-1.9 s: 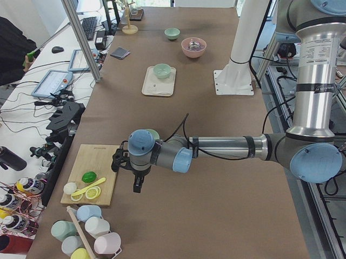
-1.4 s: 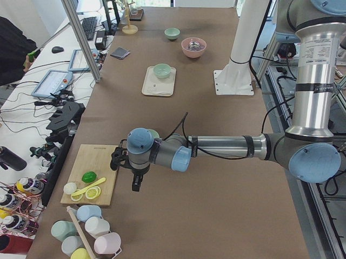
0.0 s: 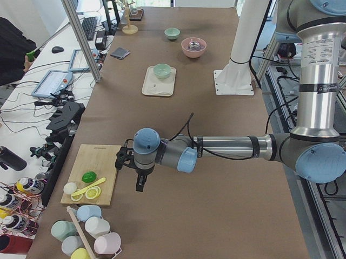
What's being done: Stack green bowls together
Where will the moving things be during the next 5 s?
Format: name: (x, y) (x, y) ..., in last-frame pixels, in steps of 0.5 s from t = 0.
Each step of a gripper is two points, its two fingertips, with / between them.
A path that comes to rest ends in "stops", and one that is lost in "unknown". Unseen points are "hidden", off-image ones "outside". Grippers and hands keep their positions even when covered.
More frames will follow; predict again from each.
green bowl: hidden hidden (148, 140) (148, 140) (148, 140) (148, 140) hidden (145, 119) (143, 102) (140, 85) (139, 73)
robot's left gripper: (141, 187)/(146, 168) (137, 181)/(143, 162) (136, 159)/(141, 143) (137, 156)/(141, 142) (139, 153)/(142, 142) (141, 150)/(143, 146) (147, 143)/(147, 143) (142, 132)/(143, 131) (137, 109)/(137, 108) (140, 89)/(140, 89) (142, 80)/(142, 79)
robot's right gripper: (173, 4)/outside (173, 4)/outside (173, 4)/outside (173, 4)/(172, 0) (173, 5)/(172, 1) (173, 5)/(172, 1) (172, 4)/(172, 0) (168, 8)/(168, 4) (166, 19)/(167, 15) (168, 28)/(168, 24) (171, 31)/(171, 27)

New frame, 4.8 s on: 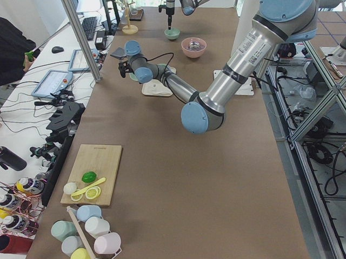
green bowl: (138, 74) (140, 71) (142, 67) (146, 65) (153, 64) (158, 65) (161, 66) stops
green bowl: (172, 34) (172, 34) (171, 34) (170, 33) (169, 30) (168, 28) stops
robot's left gripper: (142, 82)/(142, 82) (142, 79)/(142, 78) (146, 74)/(146, 74) (147, 73)/(147, 73) (156, 71)/(156, 70) (162, 69)/(162, 69) (165, 71)/(165, 71) (164, 72)/(164, 71) (162, 73)/(162, 72) stops

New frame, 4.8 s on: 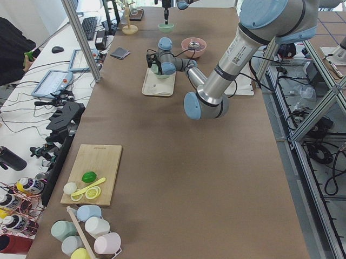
green bowl: (166, 28) (166, 28) (166, 28) (166, 28) (165, 27) (164, 32) (163, 40) (162, 48) (163, 56) (164, 59) hidden
robot's left gripper: (159, 73)/(159, 72) (160, 72)/(160, 71) (161, 72)/(161, 72) (161, 73)/(161, 72) (164, 77)/(162, 68) (161, 75)/(159, 64) (157, 81)/(156, 70) (153, 84)/(151, 72) stops
robot's right gripper: (167, 25)/(167, 25) (167, 25)/(167, 25) (167, 25)/(167, 25) (167, 25)/(167, 25) (167, 25)/(167, 25) (163, 23)/(163, 23) (158, 30)/(158, 30) (160, 45)/(160, 45) (162, 53)/(162, 53) (165, 58)/(165, 58) (164, 59)/(164, 59)

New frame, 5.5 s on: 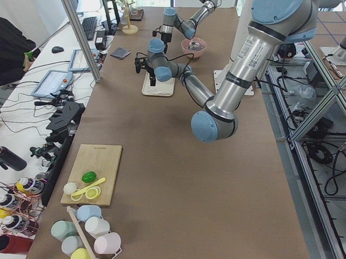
robot's left gripper: (152, 85)/(150, 73) (151, 86)/(150, 74) (150, 86)/(148, 74) (138, 99)/(139, 86) (134, 123)/(137, 111) (133, 154)/(138, 138) (143, 173)/(146, 154) (143, 194)/(143, 173) (143, 204)/(142, 183) (142, 207)/(142, 186) (142, 188)/(141, 168)
robot's right gripper: (164, 61)/(164, 61) (162, 58)/(164, 57) (156, 46)/(158, 45) (152, 32)/(152, 28) (157, 22)/(156, 15) (167, 9)/(165, 3) (178, 5)/(177, 1) (178, 5)/(178, 1) (176, 4)/(175, 0) stops

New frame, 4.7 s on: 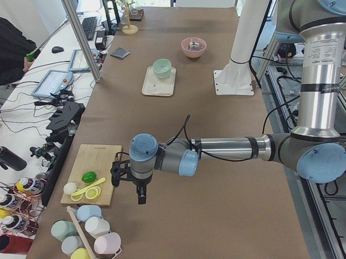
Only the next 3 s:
robot's left gripper: (141, 199)/(141, 179) (142, 185)/(142, 165) (148, 184)/(147, 165) stops

